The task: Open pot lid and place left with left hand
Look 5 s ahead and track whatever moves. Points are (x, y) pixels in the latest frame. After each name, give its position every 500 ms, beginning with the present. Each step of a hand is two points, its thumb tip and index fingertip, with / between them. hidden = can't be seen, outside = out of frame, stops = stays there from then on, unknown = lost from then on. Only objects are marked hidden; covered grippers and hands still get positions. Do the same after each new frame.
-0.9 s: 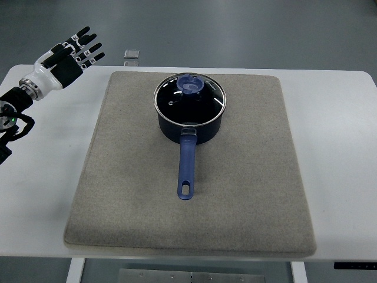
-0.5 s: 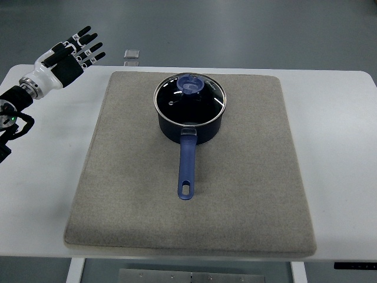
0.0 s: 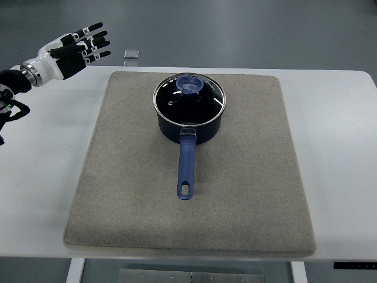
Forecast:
glass pot lid with blue knob: (190, 99) (190, 99) (190, 99) (190, 99) (190, 99) (190, 99) (190, 99) (189, 96) (187, 92) (175, 82) (152, 78)
five-fingered robot left hand: (104, 40)/(102, 24) (122, 56)/(129, 20) (139, 76)/(160, 34) (156, 99)/(192, 61) (172, 103)/(214, 73) (175, 102)/(213, 80) (180, 97)/(210, 81) (180, 94)/(208, 79) (180, 91)/(206, 76) (167, 81)/(192, 65) (145, 76)/(168, 59)

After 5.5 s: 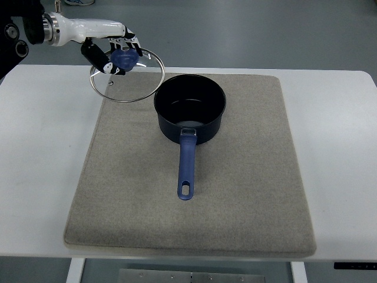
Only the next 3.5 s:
glass pot lid with blue knob: (127, 75) (113, 100) (114, 115) (116, 119) stops
five-fingered robot left hand: (120, 73)/(142, 55) (105, 98)/(126, 82) (107, 115)/(126, 98) (105, 103)/(115, 75) (99, 75)/(94, 32) (86, 63)/(81, 29) (70, 55)/(70, 36) (61, 51)/(64, 41)

